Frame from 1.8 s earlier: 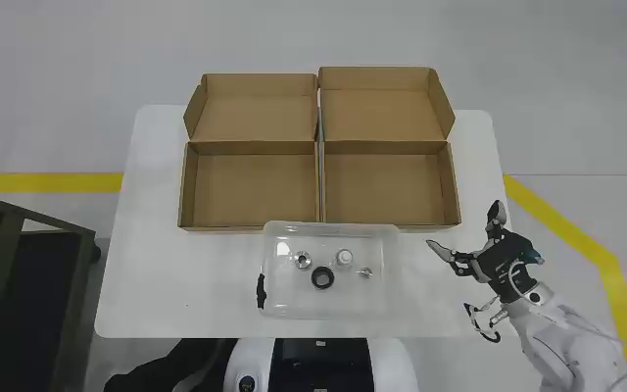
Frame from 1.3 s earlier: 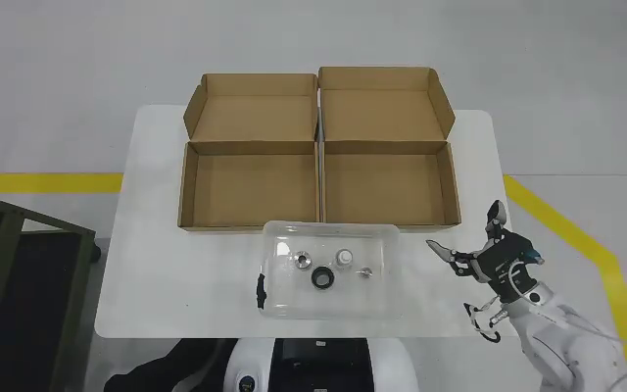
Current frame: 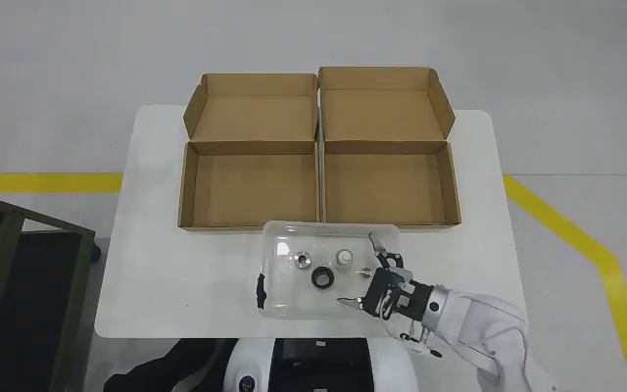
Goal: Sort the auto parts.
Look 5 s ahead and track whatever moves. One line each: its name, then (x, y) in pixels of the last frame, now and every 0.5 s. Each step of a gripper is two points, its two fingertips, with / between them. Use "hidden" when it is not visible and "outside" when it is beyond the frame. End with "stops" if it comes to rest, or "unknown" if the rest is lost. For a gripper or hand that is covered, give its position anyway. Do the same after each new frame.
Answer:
small white bottle: (343, 259) (343, 259) (343, 259) (343, 258) (347, 251) (334, 232) (353, 194) (359, 184) (360, 182) (352, 191) (350, 191)
robot's right gripper: (337, 304)/(366, 237) (334, 300)/(357, 237) (333, 278)/(346, 242) (331, 267)/(337, 249) (336, 258)/(343, 240) (325, 241)/(334, 221) (350, 191)/(359, 174) (384, 176)/(391, 155) (373, 175)/(380, 157) (346, 190)/(356, 177) (343, 188)/(355, 178)

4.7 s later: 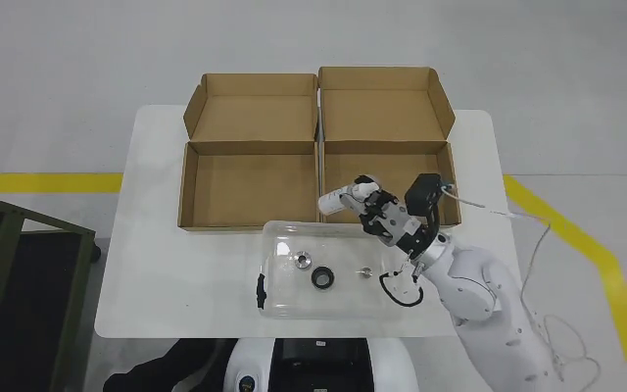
small white bottle: (347, 197) (353, 187) stops
robot's right gripper: (342, 194)/(353, 183) (346, 183)/(358, 174) (345, 180)/(358, 171) (344, 182)/(356, 173) (334, 185)/(380, 149) (337, 217)/(381, 160) (345, 277)/(371, 208) (351, 306)/(364, 238) (358, 297)/(366, 240) (364, 291)/(365, 250) (365, 285)/(364, 255)

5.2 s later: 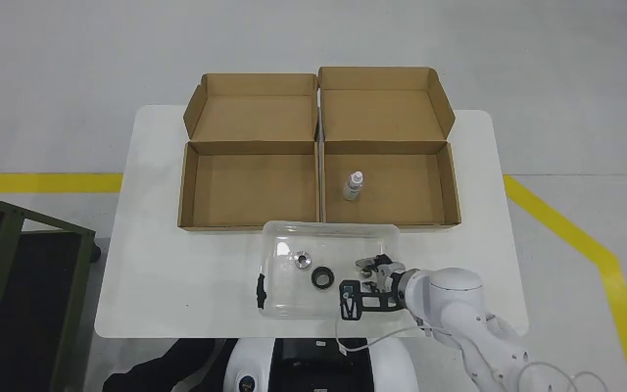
small metal plug with yellowish end: (364, 272) (364, 272) (358, 268) (351, 264) (351, 251) (353, 239) (356, 233) (369, 210) (378, 192) (379, 190) (388, 203)
robot's right gripper: (364, 284)/(362, 258) (361, 276)/(360, 266) (354, 269)/(353, 258) (347, 269)/(349, 257) (351, 261)/(355, 250) (352, 239)/(358, 228) (350, 241)/(355, 230) (361, 206)/(367, 198) (369, 192)/(375, 185) (370, 190)/(376, 184) (366, 198)/(385, 176)

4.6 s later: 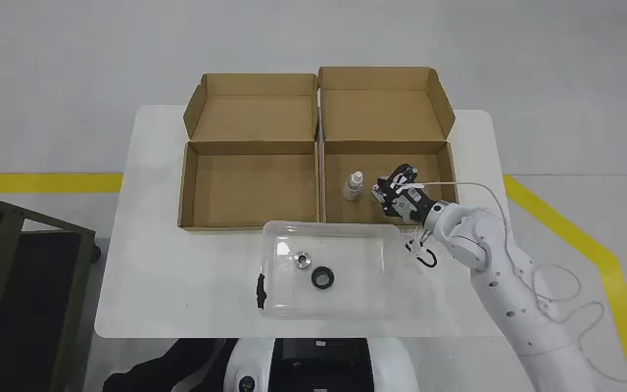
small metal plug with yellowish end: (379, 190) (391, 206) stops
dark metal sleeve: (322, 277) (322, 277) (322, 277) (322, 277) (322, 277) (322, 277) (322, 277) (322, 277) (321, 270) (320, 255) (323, 221)
robot's right gripper: (370, 191)/(376, 184) (366, 197)/(391, 168) (363, 213)/(399, 156) (337, 279)/(362, 210) (324, 306)/(341, 236) (320, 305)/(336, 240) (316, 303)/(327, 248) (313, 298)/(321, 256) (311, 285)/(317, 259) (314, 269)/(323, 239) (309, 237)/(322, 202)

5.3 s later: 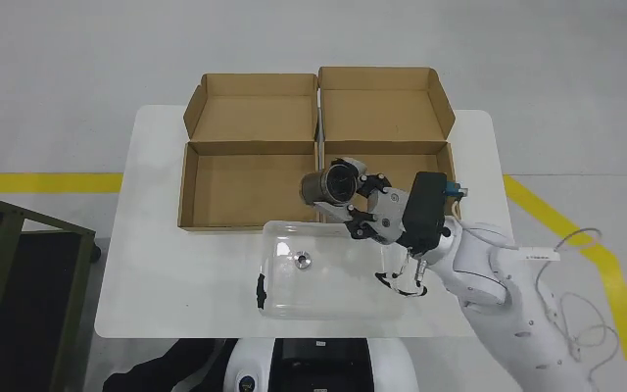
dark metal sleeve: (328, 186) (368, 148) (368, 143) (319, 181) (291, 197) stops
robot's right gripper: (316, 202)/(332, 166) (364, 164)/(377, 126) (362, 157)/(377, 121) (295, 198)/(310, 169) (276, 214)/(291, 189) (271, 202)/(285, 179) (275, 203)/(287, 181) (277, 202)/(289, 181) (266, 204)/(296, 154) (257, 235)/(285, 169) (271, 291)/(285, 218)

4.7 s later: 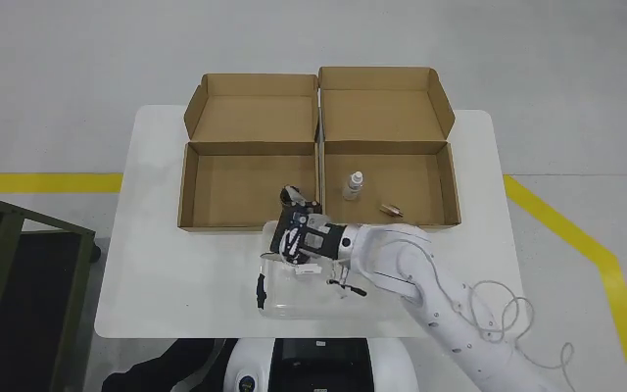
silver metal cylinder: (303, 260) (303, 260) (303, 260) (302, 258) (296, 251) (291, 244) (292, 229) (307, 197) (325, 173) (311, 183) (279, 205)
robot's right gripper: (263, 260)/(287, 191) (280, 302)/(289, 230) (289, 293)/(297, 239) (291, 286)/(298, 247) (291, 273)/(295, 254) (283, 258)/(288, 238) (271, 248)/(279, 222) (294, 208)/(306, 179) (320, 175)/(334, 147) (305, 185)/(318, 157) (265, 221)/(274, 196)

